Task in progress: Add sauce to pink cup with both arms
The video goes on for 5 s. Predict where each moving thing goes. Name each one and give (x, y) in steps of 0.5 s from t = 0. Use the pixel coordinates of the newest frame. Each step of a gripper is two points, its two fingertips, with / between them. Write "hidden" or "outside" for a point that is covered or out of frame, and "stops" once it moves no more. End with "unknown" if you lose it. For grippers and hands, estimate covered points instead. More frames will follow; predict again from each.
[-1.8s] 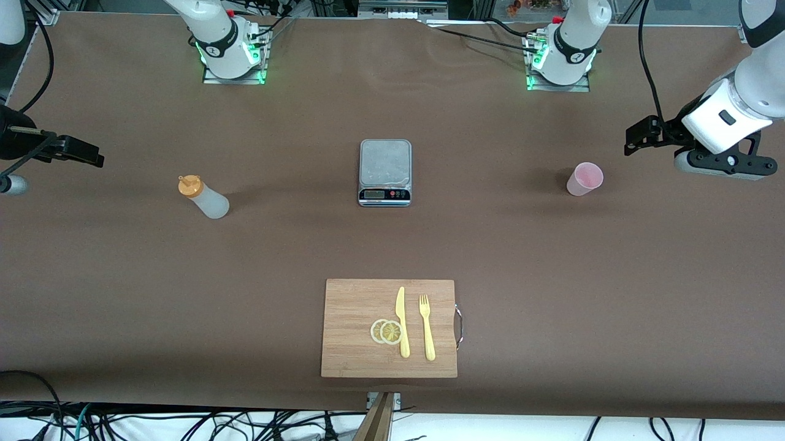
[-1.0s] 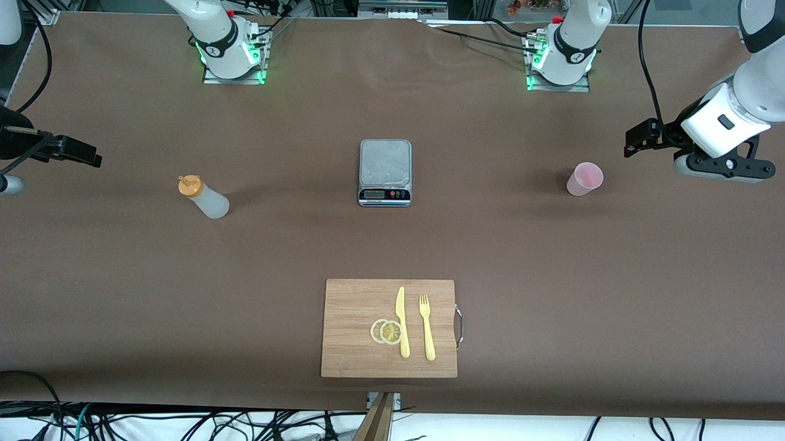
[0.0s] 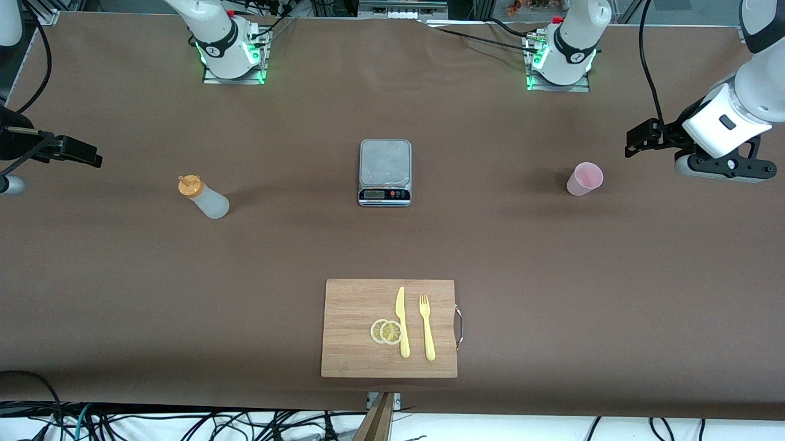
robot's left gripper: (628, 153)/(674, 158) (628, 153)/(673, 158) (627, 151)/(673, 157) (627, 150)/(673, 156) (626, 149)/(672, 154) (626, 147)/(671, 152) (629, 148)/(673, 155) (620, 172)/(659, 180) (594, 173)/(627, 182) (587, 176)/(615, 184) (594, 183)/(599, 184)

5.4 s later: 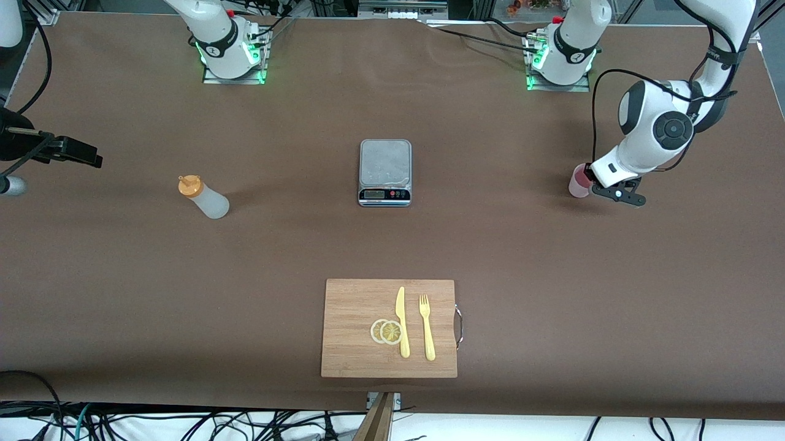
pink cup: (584, 180) (579, 181) (551, 176) (499, 172) (447, 172) (403, 170) hidden hidden hidden hidden (392, 153)
robot's left gripper: (596, 184)/(598, 185) (594, 185)/(596, 185) (566, 179)/(568, 180) (512, 174)/(514, 174) (461, 173)/(463, 173) (418, 171)/(420, 170) (381, 165)/(383, 164) (393, 152)/(395, 152) (397, 149)/(399, 149) (386, 152)/(410, 149) (428, 152)/(468, 149)

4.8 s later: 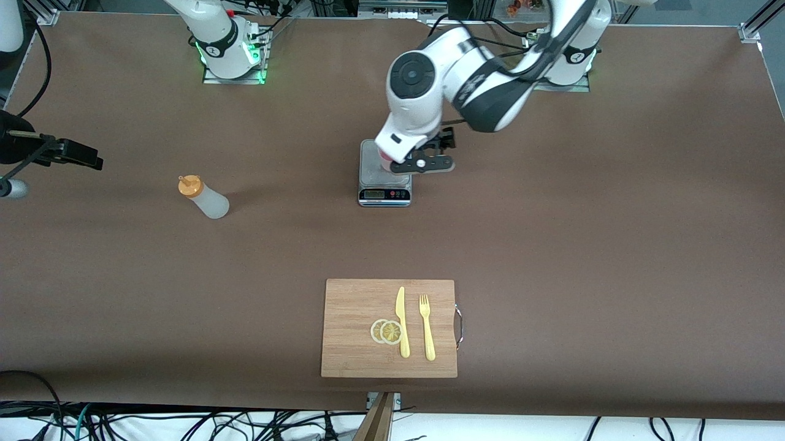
robot's left gripper: (404, 152)/(441, 149) (491, 160)/(536, 160) (595, 157)/(644, 163) (637, 140)/(687, 146) stops
robot's right gripper: (52, 162)/(99, 165) (68, 169)/(113, 172) (60, 181)/(93, 164) (111, 198)/(118, 169) (154, 202)/(153, 168) (179, 208)/(178, 175) (187, 214)/(187, 182) (200, 214)/(199, 182) (215, 210)/(214, 179) (231, 203)/(230, 185) (226, 207)/(226, 196)

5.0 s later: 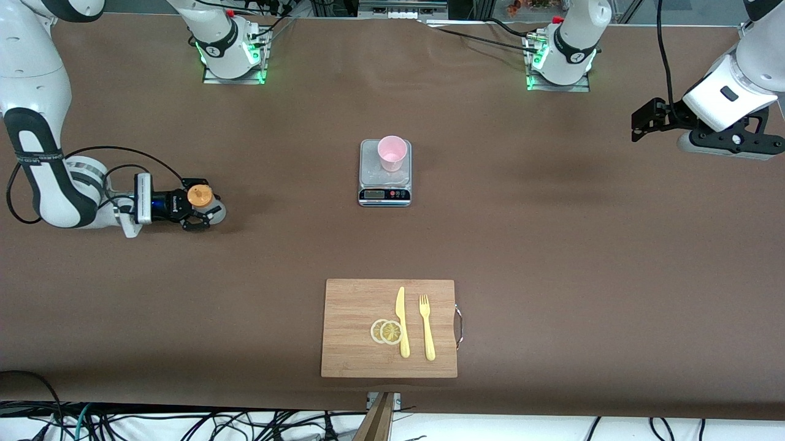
sauce bottle with orange cap: (207, 205) (218, 213) (257, 215) (289, 208) (307, 193) (321, 176) (331, 164) (338, 157) (337, 156) stops
robot's right gripper: (225, 208)/(225, 198) (231, 221)/(230, 212) (269, 228)/(268, 219) (303, 217)/(302, 208) (320, 202)/(319, 193) (334, 186)/(333, 177) (338, 174)/(336, 165) (343, 168)/(342, 159) (338, 166)/(337, 157) stops

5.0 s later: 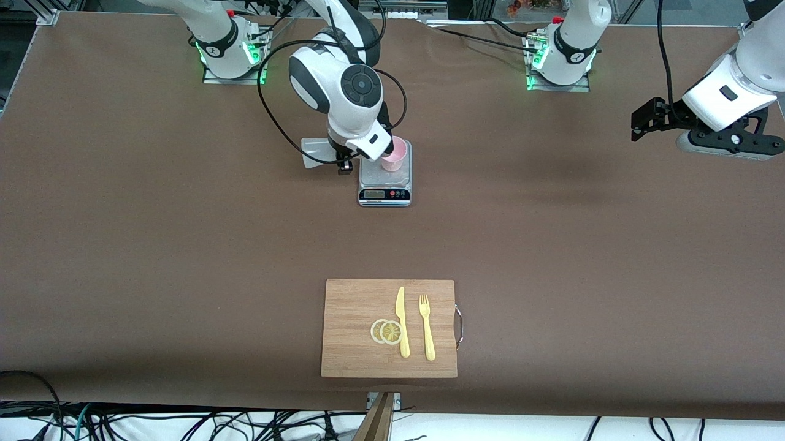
sauce bottle with orange cap: (339, 151) (337, 149) (339, 149) (340, 149) (341, 151) (339, 156) (337, 161) (318, 179) (276, 202) (247, 215) (231, 210)
robot's right gripper: (339, 161)/(338, 152) (338, 159)/(336, 151) (339, 159)/(337, 150) (340, 159)/(338, 150) (341, 161)/(340, 152) (348, 161)/(346, 152) (347, 166)/(345, 158) (329, 185)/(326, 176) (290, 211)/(288, 202) (259, 225)/(257, 216) (222, 207)/(220, 199)

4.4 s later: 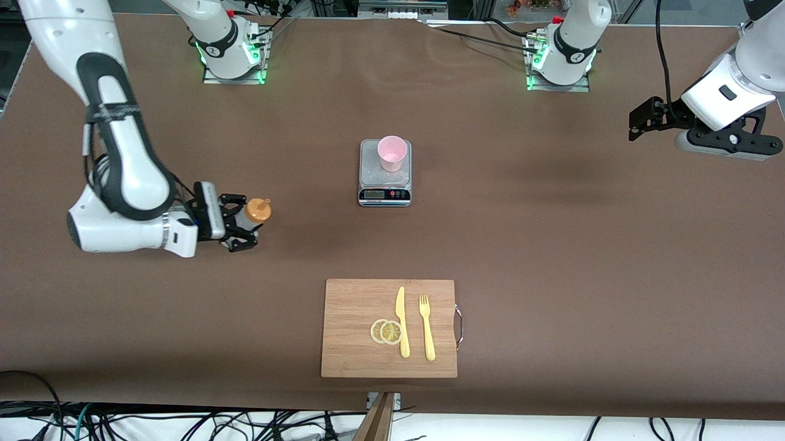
sauce bottle with orange cap: (250, 216) (234, 211) (218, 207) (202, 202) stops
robot's right gripper: (267, 225)/(264, 217) (227, 212)/(225, 204) (217, 202)/(215, 193) (220, 203)/(219, 195) (225, 205)/(224, 197) (222, 211)/(221, 192) (205, 221)/(204, 190) (155, 232)/(158, 200) (133, 250)/(136, 214) (144, 255)/(148, 217) (123, 234)/(142, 201)

